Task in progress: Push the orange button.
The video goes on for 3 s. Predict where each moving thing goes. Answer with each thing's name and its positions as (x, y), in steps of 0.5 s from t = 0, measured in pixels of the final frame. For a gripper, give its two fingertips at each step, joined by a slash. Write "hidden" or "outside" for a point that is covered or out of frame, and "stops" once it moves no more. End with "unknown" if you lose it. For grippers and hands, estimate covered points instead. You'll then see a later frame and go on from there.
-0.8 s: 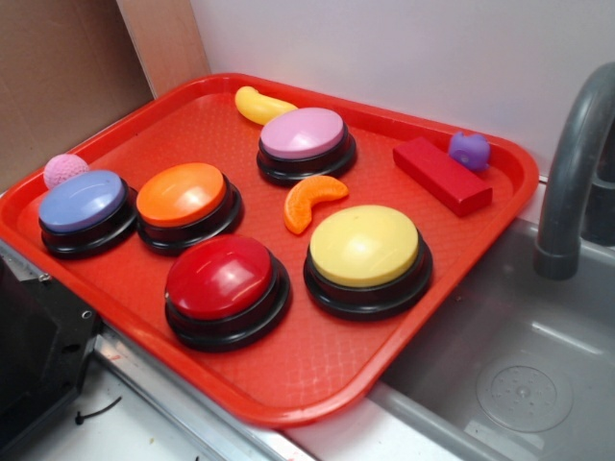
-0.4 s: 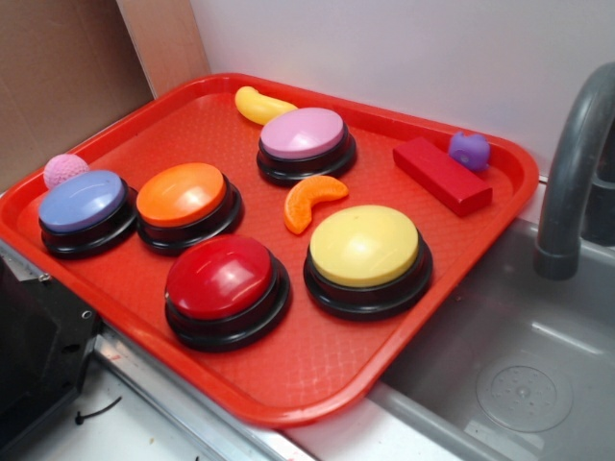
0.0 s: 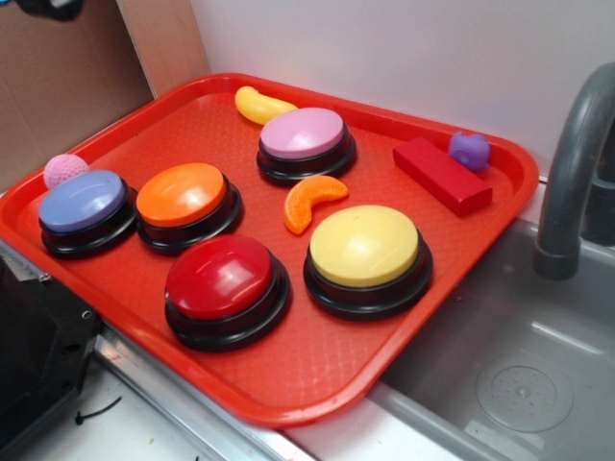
robot's right gripper: (12, 1)/(66, 13) (99, 89)/(148, 115) (144, 139)/(183, 169) (186, 163)/(223, 194) (176, 162)/(215, 193) (151, 130)/(191, 158) (125, 99)/(170, 125)

